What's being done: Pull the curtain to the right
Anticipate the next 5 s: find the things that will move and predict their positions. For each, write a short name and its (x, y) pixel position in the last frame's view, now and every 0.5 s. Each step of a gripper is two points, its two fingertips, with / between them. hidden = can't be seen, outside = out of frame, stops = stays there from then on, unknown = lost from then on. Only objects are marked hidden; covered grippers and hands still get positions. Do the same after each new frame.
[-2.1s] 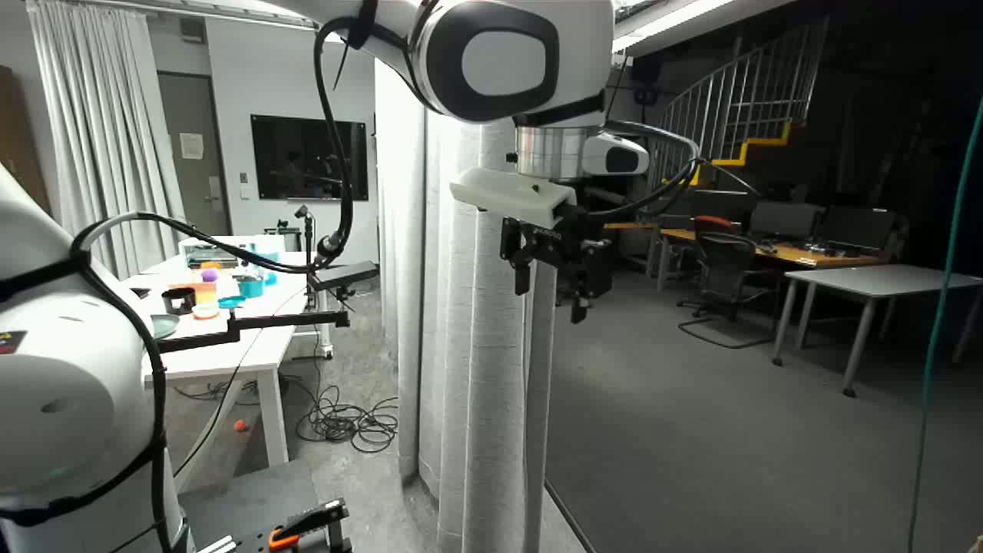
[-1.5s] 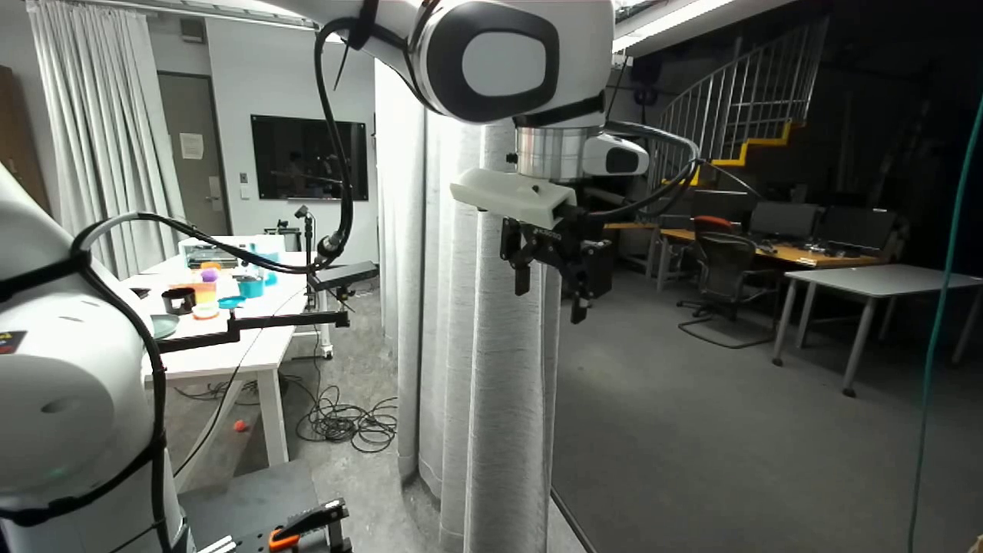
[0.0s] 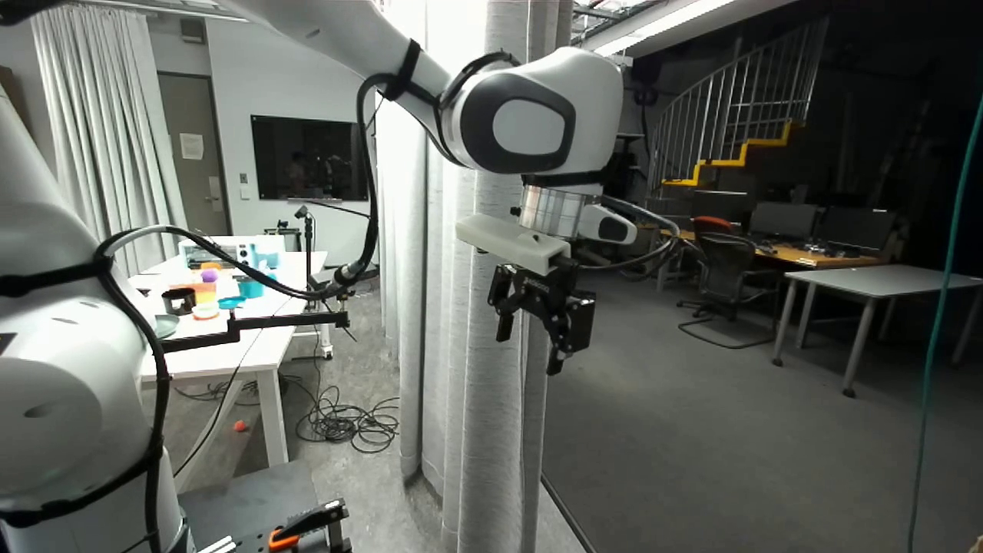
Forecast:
black two-finger gripper: (501, 339)/(551, 373) (491, 352)/(539, 382) (510, 336)/(557, 363) (523, 319)/(568, 345) (510, 311)/(553, 338) (502, 304)/(544, 329) (513, 309)/(559, 326) (525, 321)/(573, 333) (523, 324)/(570, 331) (526, 310)/(561, 314) (547, 301)/(553, 303)

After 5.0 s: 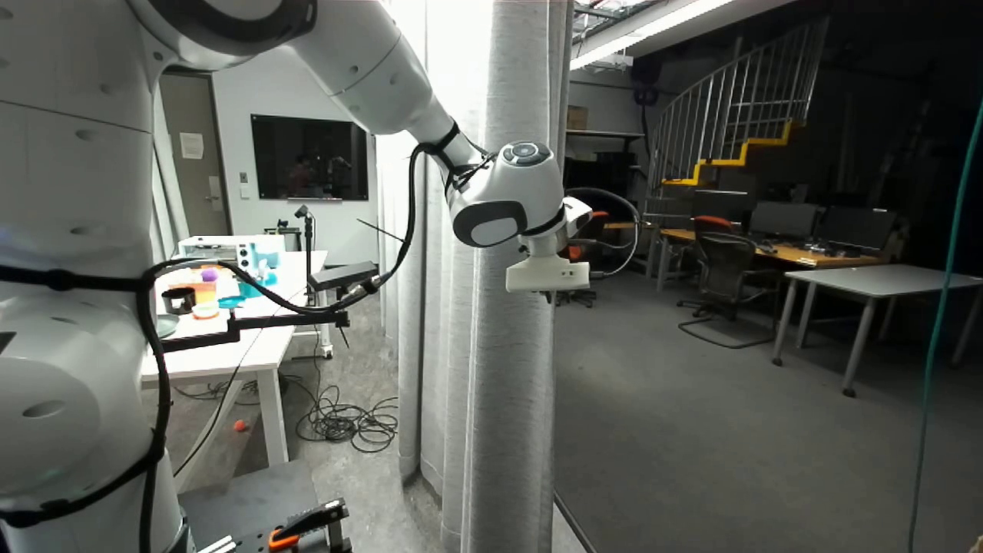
light grey curtain: (478, 269) (499, 273) (521, 276) (579, 278) (637, 280) (678, 279) (684, 275) stops
black two-finger gripper: (547, 301)/(553, 303) (596, 307)/(604, 310) (645, 313)/(654, 318) outside outside outside outside outside outside outside outside

